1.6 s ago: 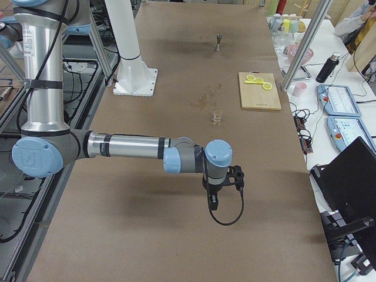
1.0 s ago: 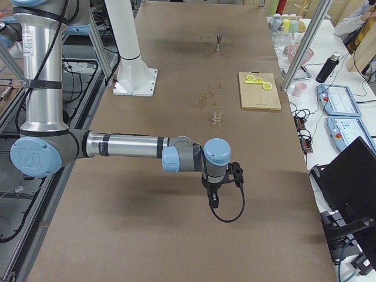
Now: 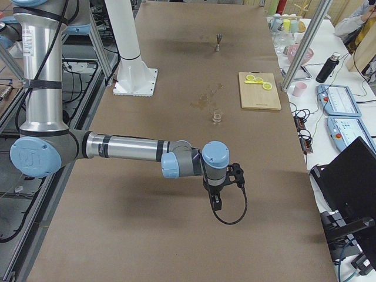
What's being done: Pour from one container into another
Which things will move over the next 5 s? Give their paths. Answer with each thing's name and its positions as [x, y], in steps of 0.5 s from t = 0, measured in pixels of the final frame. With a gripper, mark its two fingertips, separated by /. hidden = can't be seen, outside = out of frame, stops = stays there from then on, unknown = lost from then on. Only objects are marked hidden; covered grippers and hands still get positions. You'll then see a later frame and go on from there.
robot's left gripper: outside/[205, 1] outside/[205, 1] outside/[205, 1] outside/[205, 1] outside/[206, 1] outside/[208, 1] outside/[212, 1] outside/[214, 4] [214, 2]/[215, 6] [215, 5]/[217, 9] [214, 13]/[217, 16]
robot's right gripper: [211, 186]/[215, 206] [210, 185]/[215, 205] [209, 184]/[214, 204] [213, 177]/[219, 196] [216, 162]/[225, 180] [219, 146]/[231, 160] [219, 137]/[234, 149] [219, 134]/[236, 141] [217, 135]/[235, 139] [212, 134]/[229, 138] [212, 128]/[229, 132]

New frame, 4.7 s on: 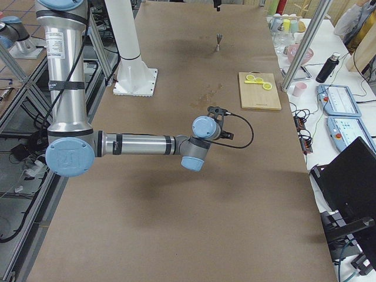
robot's left gripper: [215, 9]/[218, 12] [212, 16]/[215, 18] [207, 21]/[210, 24] [205, 24]/[207, 28] [205, 25]/[207, 29] [206, 27]/[208, 32] [208, 29]/[210, 34] [212, 31]/[213, 37] [214, 33]/[216, 39] [215, 36]/[216, 42] [213, 38]/[215, 44]
robot's right gripper: [211, 132]/[228, 136] [214, 125]/[231, 130] [214, 122]/[231, 126] [211, 118]/[228, 121] [212, 120]/[229, 121] [211, 123]/[227, 124] [209, 124]/[224, 124] [211, 123]/[226, 123] [208, 125]/[223, 124] stops

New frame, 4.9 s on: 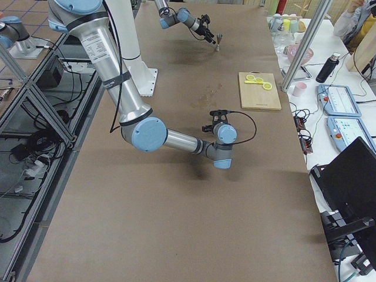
robot's right gripper: [207, 127]/[222, 125] [209, 125]/[223, 123] [212, 122]/[226, 121] [212, 120]/[226, 119] [212, 120]/[226, 119] [212, 119]/[226, 118] [212, 118]/[226, 117] [212, 118]/[225, 117] [213, 118]/[224, 117] stops

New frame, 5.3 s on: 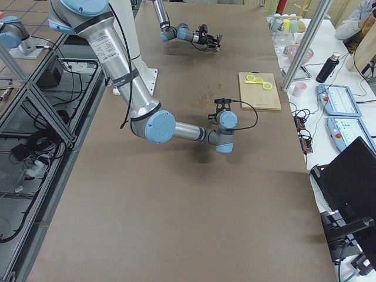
steel jigger: [219, 42] [219, 42] [220, 41] [221, 43] [223, 49] [224, 54] [219, 61] [212, 68] [204, 73] [198, 74] hidden
robot's left gripper: [219, 42]/[220, 46] [220, 41]/[221, 45] [222, 43]/[222, 44] [224, 41]/[224, 43] [227, 48]/[227, 50] [227, 57]/[226, 59] [226, 64]/[225, 66] [218, 72]/[216, 74] [205, 77]/[202, 79] [201, 79]/[198, 80] [206, 77]/[203, 79]
robot's right gripper: [214, 115]/[222, 115] [218, 110]/[226, 110] [224, 98]/[232, 98] [227, 88]/[236, 89] [225, 91]/[234, 92] [223, 94]/[232, 95] [223, 97]/[232, 97] [223, 97]/[231, 98] [222, 98]/[230, 99] stops

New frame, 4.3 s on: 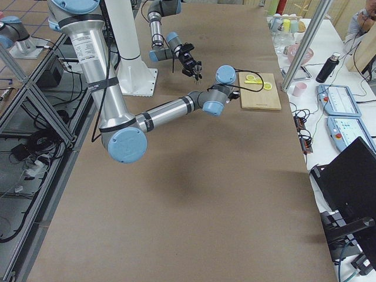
small clear glass cup: hidden hidden hidden [218, 89] [217, 86] [217, 82] [215, 79] [215, 78] [215, 77] [213, 76] [210, 75]
steel jigger: [198, 74] hidden hidden hidden hidden hidden hidden hidden hidden [207, 73] [207, 73]
robot's left gripper: [201, 78]/[199, 80] [204, 78]/[201, 80] [209, 76]/[206, 77] stops
robot's right gripper: [221, 99]/[230, 99] [221, 99]/[229, 99] [219, 97]/[227, 96] [214, 91]/[222, 90] [214, 89]/[222, 88] [213, 85]/[221, 84] [211, 82]/[220, 81] [212, 81]/[220, 80] [213, 81]/[222, 80] [208, 80]/[217, 79] [206, 79]/[214, 78]

